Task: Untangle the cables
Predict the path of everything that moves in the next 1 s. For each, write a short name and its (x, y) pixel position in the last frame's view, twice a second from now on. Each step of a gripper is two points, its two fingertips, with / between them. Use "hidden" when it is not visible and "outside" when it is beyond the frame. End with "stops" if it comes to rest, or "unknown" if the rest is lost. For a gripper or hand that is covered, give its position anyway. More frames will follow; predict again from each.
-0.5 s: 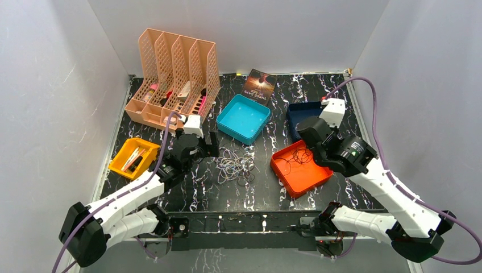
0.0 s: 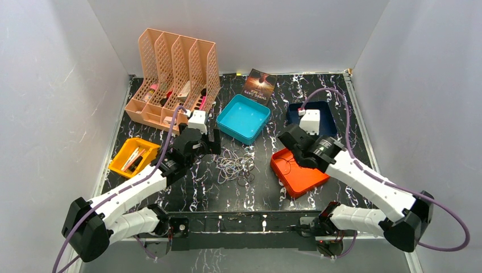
robot's right gripper: (306, 148)/(306, 148) (299, 156)/(303, 156) (296, 149)/(303, 150)

